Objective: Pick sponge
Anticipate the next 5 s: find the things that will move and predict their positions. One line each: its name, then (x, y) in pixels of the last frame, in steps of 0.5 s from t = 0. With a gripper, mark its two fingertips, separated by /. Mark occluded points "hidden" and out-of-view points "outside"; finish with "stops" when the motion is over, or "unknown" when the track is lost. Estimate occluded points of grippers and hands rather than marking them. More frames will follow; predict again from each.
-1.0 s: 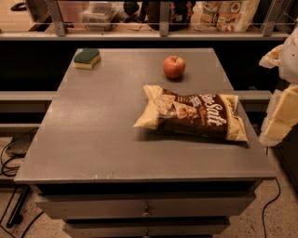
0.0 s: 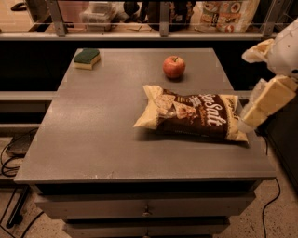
robot gripper: (242, 128)/(244, 57) (207, 109)/(221, 46) (186, 98)/(206, 40) (171, 91)/(195, 37) (152, 85)/(178, 35) (130, 79)/(159, 34) (113, 73)/(142, 33) (99, 69)/(127, 34) (94, 67)/(121, 35) (91, 69)/(117, 38) (87, 69)/(110, 41)

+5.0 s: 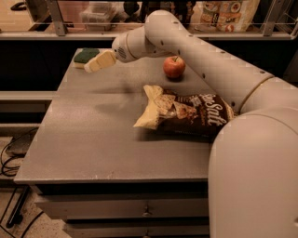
green and yellow sponge: (87, 59) (87, 59) (87, 59) (87, 59) (87, 59) (86, 58) (86, 58) (85, 56) (85, 52) (85, 32) (84, 12)
robot gripper: (87, 69)/(110, 41) (80, 68)/(103, 41) (76, 69)/(97, 43) (73, 70)/(92, 45) (74, 71)/(92, 47) (75, 70)/(91, 48) (76, 68)/(87, 51) (76, 65)/(85, 52) (76, 61)/(85, 48) (78, 41)/(87, 27) (80, 21)/(88, 7)

